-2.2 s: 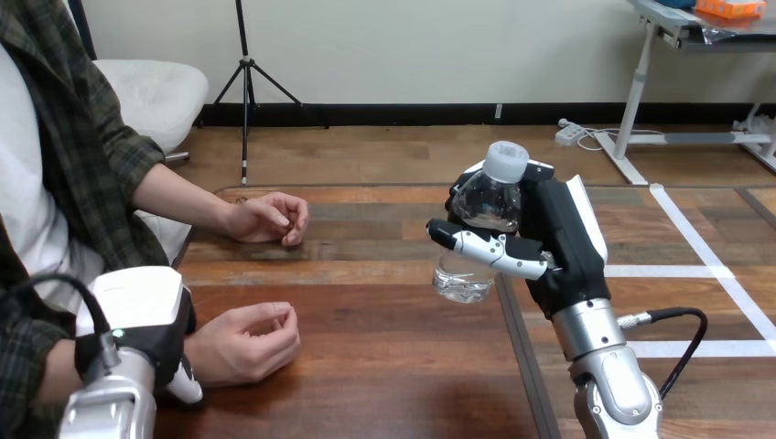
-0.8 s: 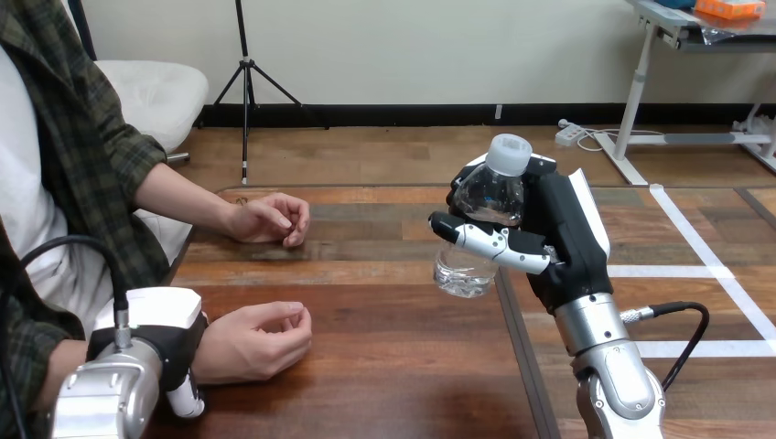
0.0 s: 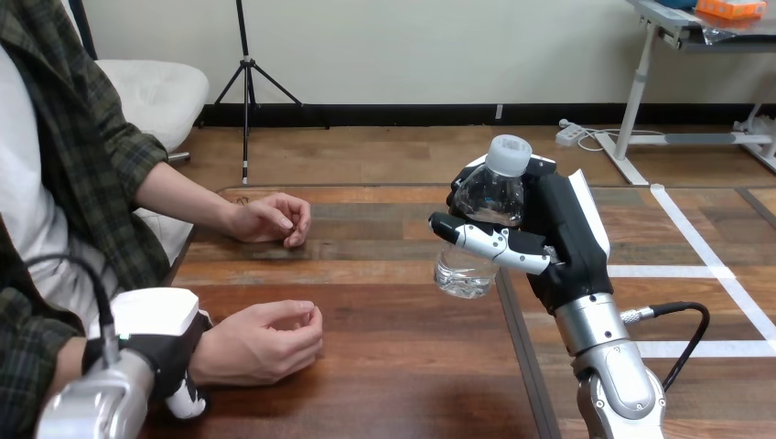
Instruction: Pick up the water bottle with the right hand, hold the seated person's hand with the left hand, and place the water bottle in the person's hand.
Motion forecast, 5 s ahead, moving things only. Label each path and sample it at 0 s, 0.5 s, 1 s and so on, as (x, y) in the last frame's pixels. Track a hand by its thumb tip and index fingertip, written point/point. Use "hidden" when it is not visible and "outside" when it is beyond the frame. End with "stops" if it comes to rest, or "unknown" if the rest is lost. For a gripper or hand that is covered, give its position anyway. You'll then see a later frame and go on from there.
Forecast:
left robot hand: (196, 411)/(207, 335) (211, 401)/(214, 332) (226, 392)/(221, 329) (239, 388)/(229, 326) (246, 386)/(234, 323) (253, 381)/(238, 319) (261, 375)/(244, 314) (273, 363)/(254, 303) (291, 354)/(271, 292) (314, 349)/(291, 283) (337, 345)/(311, 277)
person's right hand (left, nearer in image): (313, 306)/(318, 310) (314, 305)/(319, 309) (315, 305)/(320, 307) (316, 298)/(322, 299) (318, 293)/(324, 293) (320, 288)/(326, 287) (324, 284)/(330, 281) (333, 273)/(339, 268) (347, 264)/(362, 261) (366, 256)/(403, 263) (385, 249)/(442, 268)

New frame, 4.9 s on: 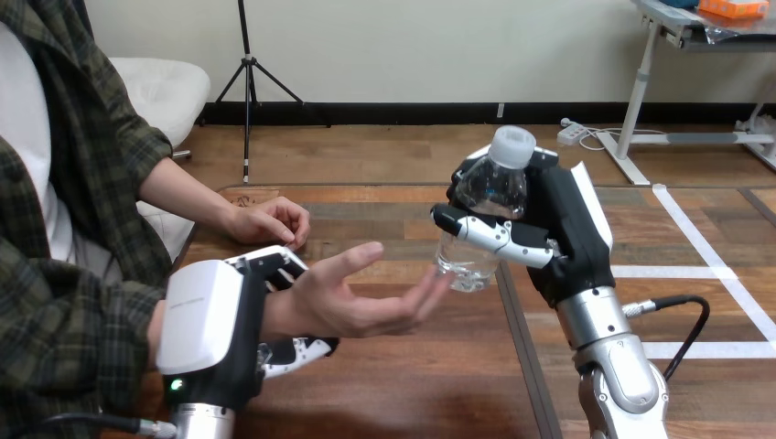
clear plastic water bottle: (486, 211) (479, 205) (469, 201) (464, 198) (461, 210) (460, 225) stops
left robot hand: (333, 344)/(308, 276) (351, 347)/(325, 277) (366, 348)/(340, 277) (376, 348)/(349, 276) (381, 347)/(352, 275) (384, 347)/(356, 274) (389, 347)/(365, 275) (392, 347)/(369, 274) stops
right robot hand: (432, 212)/(450, 193) (422, 208)/(442, 187) (411, 206)/(432, 183) (405, 208)/(423, 185) (403, 224)/(419, 198) (403, 242)/(416, 213) stops
person's right hand (left, nearer in image): (382, 249)/(438, 266) (396, 250)/(460, 276) (409, 249)/(479, 283) (416, 247)/(489, 279) (413, 243)/(488, 278) (411, 240)/(485, 280) stops

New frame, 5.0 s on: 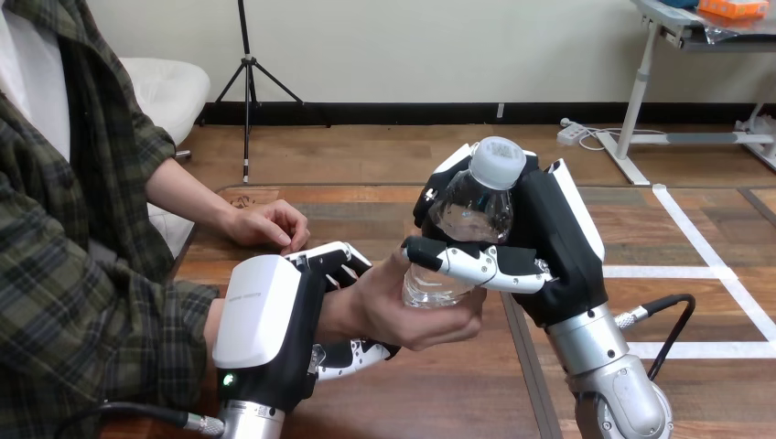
clear plastic water bottle: (464, 226) (462, 224) (461, 230) (460, 236) (456, 264) (449, 297) (421, 283) (394, 269) (368, 248) (342, 223) (316, 198)
left robot hand: (396, 347)/(372, 269) (407, 352)/(384, 255) (423, 362)/(394, 233) (439, 372)/(404, 211) (445, 375)/(408, 210) (447, 375)/(407, 211) (441, 336)/(402, 198) (434, 297)/(396, 185) (422, 280)/(400, 185) (405, 279)/(410, 195) (388, 277)/(420, 205)
right robot hand: (404, 246)/(417, 217) (401, 247)/(415, 211) (404, 249)/(415, 168) (406, 250)/(416, 125) (408, 246)/(426, 103) (409, 245)/(426, 102) (430, 233)/(445, 108) (452, 222)/(465, 114) (472, 216)/(481, 123) (490, 215)/(495, 133) (508, 214)/(509, 143)
person's right hand (left, nearer in image): (415, 238)/(484, 285) (412, 240)/(481, 285) (411, 246)/(480, 287) (410, 251)/(479, 289) (411, 267)/(476, 302) (412, 286)/(468, 318) (388, 280)/(439, 311) (365, 274)/(410, 305) (339, 254)/(385, 285) (313, 225)/(361, 258) (287, 195)/(337, 230)
person's left hand (right, farther in image): (289, 243)/(297, 247) (289, 243)/(297, 247) (287, 243)/(289, 252) (286, 244)/(281, 257) (286, 244)/(281, 258) (286, 244)/(281, 258) (285, 244)/(280, 259) (284, 244)/(279, 259) (256, 251)/(246, 269) (210, 264)/(192, 286) (163, 276)/(137, 302)

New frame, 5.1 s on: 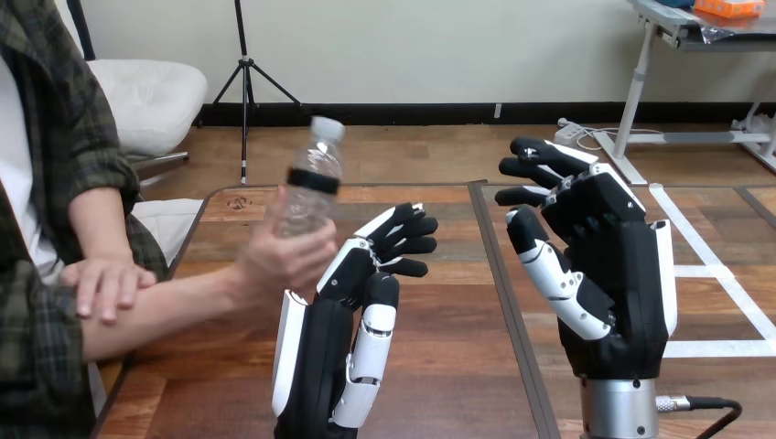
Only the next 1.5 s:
clear plastic water bottle: (310, 193) (298, 199) (286, 206) (278, 217)
person's right hand (left, nearer in image): (281, 189)/(332, 224) (271, 195)/(320, 232) (259, 202)/(308, 242) (249, 215)/(297, 252)
person's left hand (right, farther in image): (154, 279)/(126, 306) (192, 256)/(173, 286) (226, 232)/(217, 265) (242, 210)/(240, 243)

